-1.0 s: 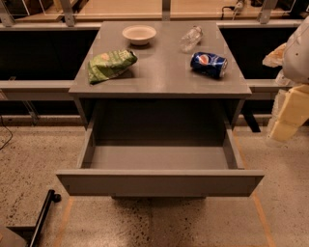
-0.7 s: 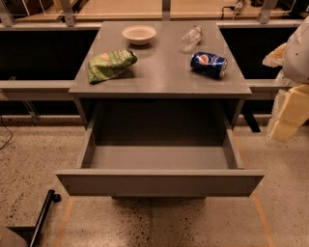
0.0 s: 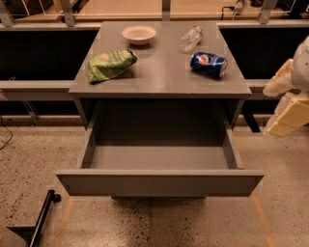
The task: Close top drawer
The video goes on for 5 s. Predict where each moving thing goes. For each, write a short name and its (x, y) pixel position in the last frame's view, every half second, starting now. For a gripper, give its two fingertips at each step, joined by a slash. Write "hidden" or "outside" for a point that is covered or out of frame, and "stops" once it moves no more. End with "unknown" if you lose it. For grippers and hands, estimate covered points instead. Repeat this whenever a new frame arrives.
gray top drawer: (160, 147) (160, 147) (160, 147) (160, 147) (160, 147) (160, 144) (160, 137) (160, 137) (160, 137) (160, 129) (160, 121)
robot gripper with yellow fingers: (264, 92)/(266, 134) (255, 125)/(255, 139) (239, 149)/(240, 155) (236, 154)/(236, 161) (229, 165)/(228, 172) (219, 181)/(218, 187) (213, 192)/(212, 197) (213, 189)/(213, 194) (216, 172)/(215, 177) (217, 167)/(216, 171) (218, 161)/(217, 165)

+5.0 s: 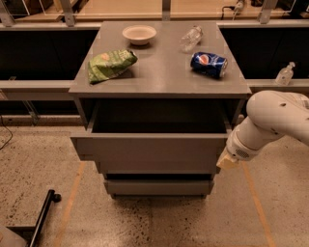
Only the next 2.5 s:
gray top drawer: (160, 121) (160, 108) stops
robot gripper with yellow fingers: (218, 161)/(217, 165) (211, 147)/(210, 151) (210, 146)/(208, 150) (206, 140)/(204, 144) (206, 140)/(204, 144) (207, 137)/(203, 154)

